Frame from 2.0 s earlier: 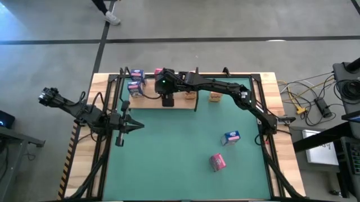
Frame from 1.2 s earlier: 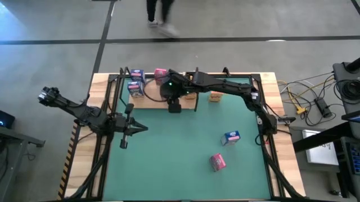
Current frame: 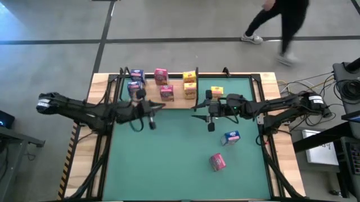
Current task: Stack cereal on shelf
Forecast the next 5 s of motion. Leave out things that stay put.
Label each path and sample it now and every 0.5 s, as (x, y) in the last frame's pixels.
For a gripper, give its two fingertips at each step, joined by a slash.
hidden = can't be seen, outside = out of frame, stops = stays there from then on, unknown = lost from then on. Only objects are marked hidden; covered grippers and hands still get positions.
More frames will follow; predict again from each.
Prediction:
pink cereal box: (167, 93) (167, 93) (167, 93) (167, 93) (164, 91) (161, 89) stops
robot's left gripper: (166, 105)/(166, 105) (168, 93)/(168, 95) (168, 85)/(169, 95) (167, 86)/(168, 95) (165, 87)/(166, 93) (161, 87)/(161, 91) (160, 85)/(161, 89) (161, 86)/(161, 91) (161, 84)/(161, 90) (161, 83)/(161, 91) (160, 79)/(161, 87)
robot's right gripper: (191, 115)/(190, 109) (200, 112)/(200, 105) (206, 109)/(206, 103) (205, 107)/(206, 100) stops

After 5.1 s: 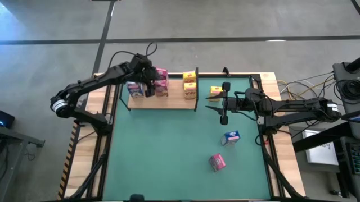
yellow cereal box: (216, 94) (216, 94) (216, 94) (216, 94) (216, 94) (216, 94) (216, 93) (215, 87) (209, 77) (194, 82) (182, 98)
robot's left gripper: (160, 78)/(161, 86) (160, 78)/(163, 85) (161, 93)/(163, 102) (155, 91)/(157, 100) stops
robot's right gripper: (205, 105)/(206, 99) (205, 98)/(207, 92) (207, 93)/(209, 88) (216, 89)/(219, 84) (215, 93)/(216, 88) (215, 94)/(217, 84) (215, 95)/(216, 88) (216, 92)/(216, 89) (214, 73)/(216, 69) (197, 84)/(197, 78) (184, 98)/(184, 94)

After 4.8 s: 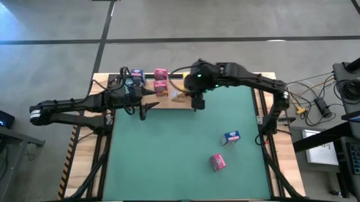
yellow cereal box: (182, 95) (183, 101) (185, 100) (186, 99) (187, 98) (187, 98) (187, 98) (188, 98) stops
robot's left gripper: (157, 93)/(159, 102) (157, 93)/(159, 102) (157, 93)/(159, 102) (157, 93)/(159, 102) (157, 93)/(159, 102) (166, 96)/(168, 104) (177, 100)/(179, 107) (179, 98)/(179, 98) (184, 97)/(184, 97) (181, 96)/(181, 96) (181, 90)/(181, 90)
robot's right gripper: (186, 94)/(186, 89) (184, 103)/(184, 98) (187, 100)/(187, 96) (187, 101)/(187, 95) (189, 99)/(189, 90) (195, 103)/(194, 95) (201, 104)/(201, 96) (203, 105)/(204, 96) (203, 105)/(204, 97) (204, 104)/(204, 96) (205, 97)/(207, 90)

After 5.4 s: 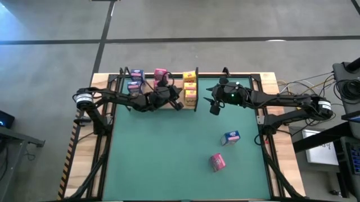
pink cereal box: (218, 162) (218, 162) (218, 162) (218, 162) (218, 162) (218, 162) (218, 162) (218, 162) (217, 162) (187, 143) (174, 122)
robot's left gripper: (182, 89)/(182, 89) (184, 88)/(184, 88) (181, 90)/(181, 90) (177, 114)/(177, 114) (168, 121)/(168, 121) (168, 121)/(168, 121) (167, 121)/(167, 121) (167, 121)/(167, 121) (165, 120)/(165, 120) (155, 114)/(155, 114) (146, 109)/(146, 109)
robot's right gripper: (203, 97)/(205, 90) (203, 97)/(205, 90) (203, 102)/(205, 96) (203, 117)/(203, 112) (206, 142)/(209, 137) (215, 159)/(223, 153) (213, 164)/(223, 156) (214, 162)/(221, 157) (214, 161)/(218, 157) (193, 145)/(196, 141) (173, 111)/(174, 106)

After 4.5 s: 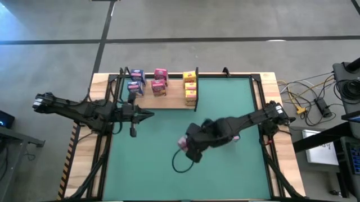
pink cereal box: (187, 143) (174, 122) (162, 102) (159, 97) stops
robot's left gripper: (155, 114)/(155, 114) (146, 109)/(146, 109) (142, 108)/(142, 108) (142, 109)/(142, 109) (143, 109)/(143, 109) (143, 109)/(143, 109) (147, 104)/(147, 104) (153, 98)/(153, 98) (154, 93)/(154, 93) (151, 96)/(151, 96) (152, 93)/(152, 93)
robot's right gripper: (193, 145)/(196, 141) (173, 111)/(174, 106) (168, 98)/(168, 94) (169, 97)/(169, 92) (169, 100)/(169, 95) (165, 99)/(165, 92) (169, 99)/(169, 93) (168, 95)/(168, 95) (166, 91)/(166, 91) stops

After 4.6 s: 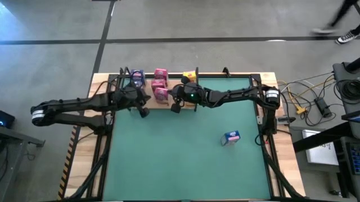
robot's left gripper: (151, 97)/(151, 97) (154, 93)/(154, 93) (156, 98)/(156, 98) (151, 102)/(151, 102) (154, 109)/(154, 109) (153, 108)/(153, 108) (148, 94)/(148, 94) (145, 96)/(145, 96) (145, 96)/(145, 96) (145, 96)/(145, 96) (147, 103)/(147, 103)
robot's right gripper: (167, 91)/(167, 91) (169, 90)/(169, 90) (169, 92)/(169, 92) (170, 92)/(170, 92) (169, 97)/(169, 97) (166, 97)/(166, 97) (165, 94)/(165, 94) (161, 80)/(161, 80) (160, 82)/(160, 82) (161, 81)/(161, 81) (166, 94)/(166, 94)

